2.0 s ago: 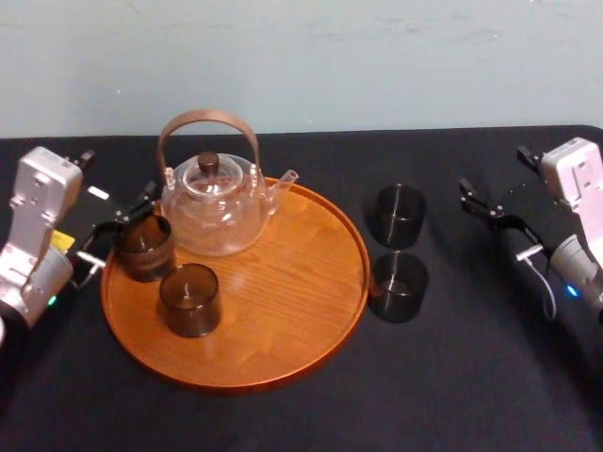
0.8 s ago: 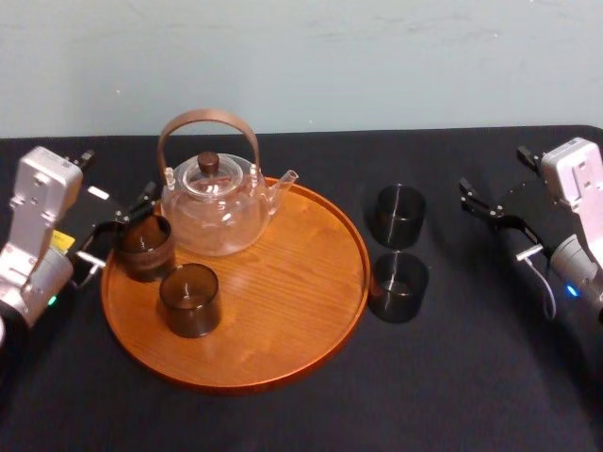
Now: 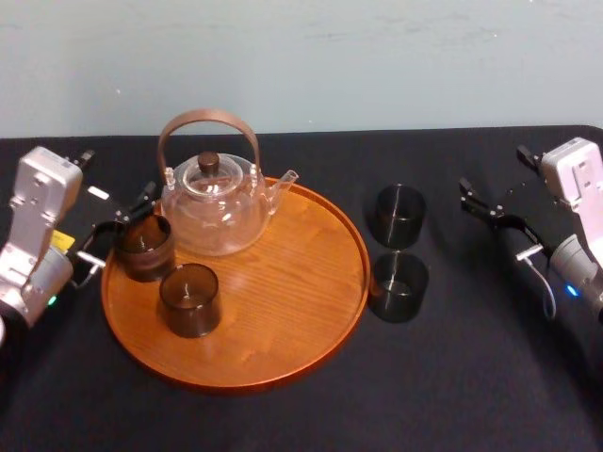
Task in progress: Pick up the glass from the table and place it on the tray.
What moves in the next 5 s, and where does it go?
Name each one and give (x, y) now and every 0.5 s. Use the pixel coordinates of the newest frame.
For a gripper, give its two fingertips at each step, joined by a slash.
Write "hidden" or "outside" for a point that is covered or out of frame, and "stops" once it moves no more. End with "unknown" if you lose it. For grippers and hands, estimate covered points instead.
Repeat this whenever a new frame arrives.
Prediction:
robot's right gripper: (466, 178)/(519, 151) (466, 181)/(518, 155) (463, 213)/(511, 183) (454, 270)/(491, 227) (439, 303)/(469, 255) (422, 306)/(452, 262) (411, 306)/(442, 266) (403, 306)/(432, 267) (389, 298)/(418, 260) (379, 294)/(408, 255) (379, 293)/(408, 255)

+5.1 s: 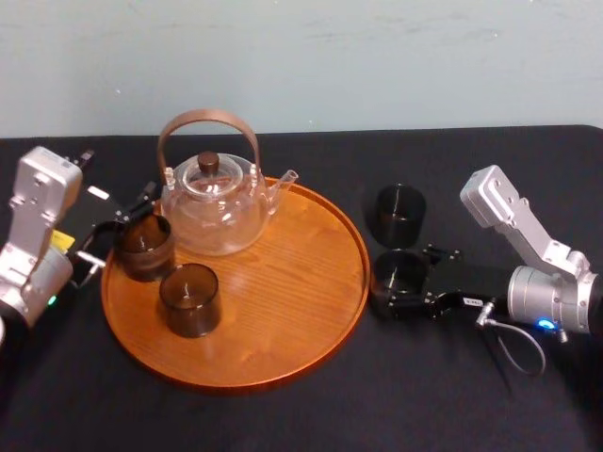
smoky brown glass: (399, 284) (399, 284) (406, 281) (412, 257) (371, 264) (330, 272) (296, 280) (293, 292) (289, 304) stops
robot's right gripper: (379, 292)/(407, 256) (380, 292)/(406, 257) (387, 289)/(413, 253) (394, 268)/(418, 229) (362, 256)/(385, 215) (307, 269)/(329, 226) (276, 295)/(296, 251) (274, 306)/(295, 265) (271, 316)/(293, 276) stops

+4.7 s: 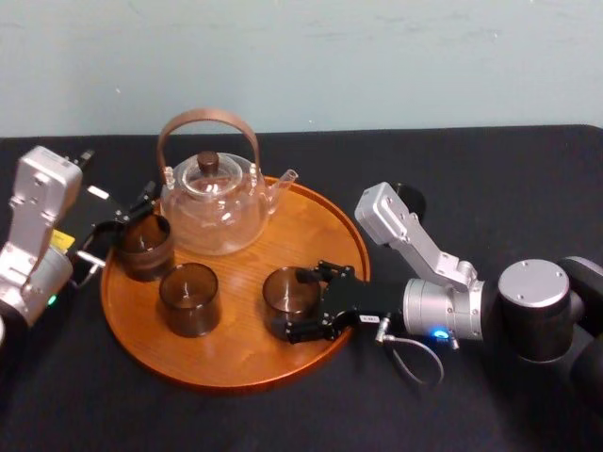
robot's right gripper: (273, 319)/(297, 276) (273, 319)/(297, 275) (292, 322)/(314, 276) (344, 308)/(368, 262) (410, 252)/(448, 223) (434, 239)/(475, 217) (420, 233)/(461, 211) (398, 231)/(437, 207) (383, 222)/(422, 198) (380, 216)/(419, 192) (382, 214)/(417, 194)

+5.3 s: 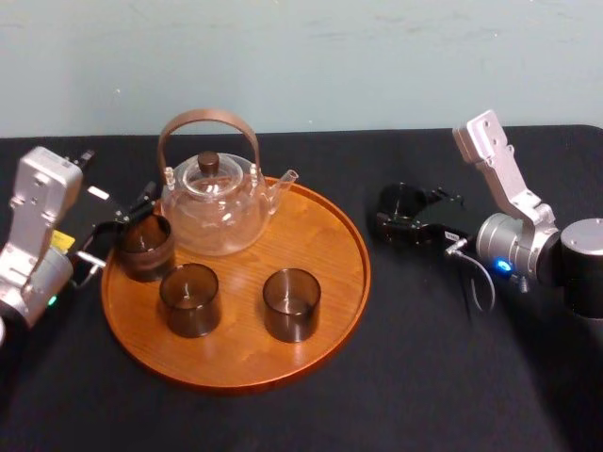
smoky brown glass: (400, 215) (404, 202) (375, 194) (337, 207) (314, 227) (316, 235) (318, 239) stops
robot's right gripper: (382, 214)/(417, 194) (391, 203)/(426, 180) (357, 195)/(388, 164) (313, 216)/(340, 180) (296, 236)/(322, 201) (299, 243)/(325, 210) (301, 246)/(328, 213) (300, 249)/(330, 212) (300, 249)/(329, 212) (319, 255)/(348, 218) (363, 257)/(393, 220)

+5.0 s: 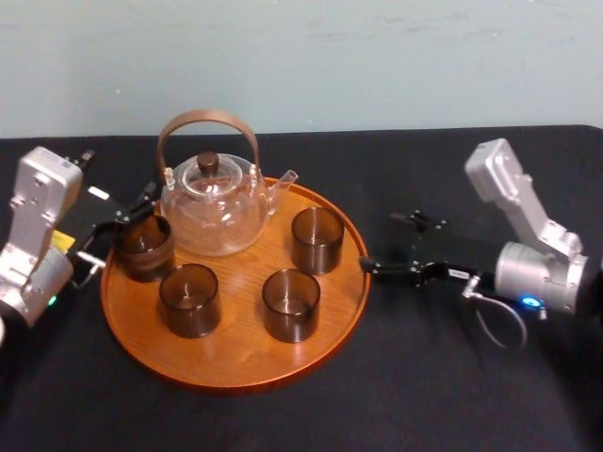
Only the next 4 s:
robot's right gripper: (363, 257)/(393, 220) (410, 208)/(451, 178) (433, 187)/(482, 166) (426, 195)/(475, 177) stops

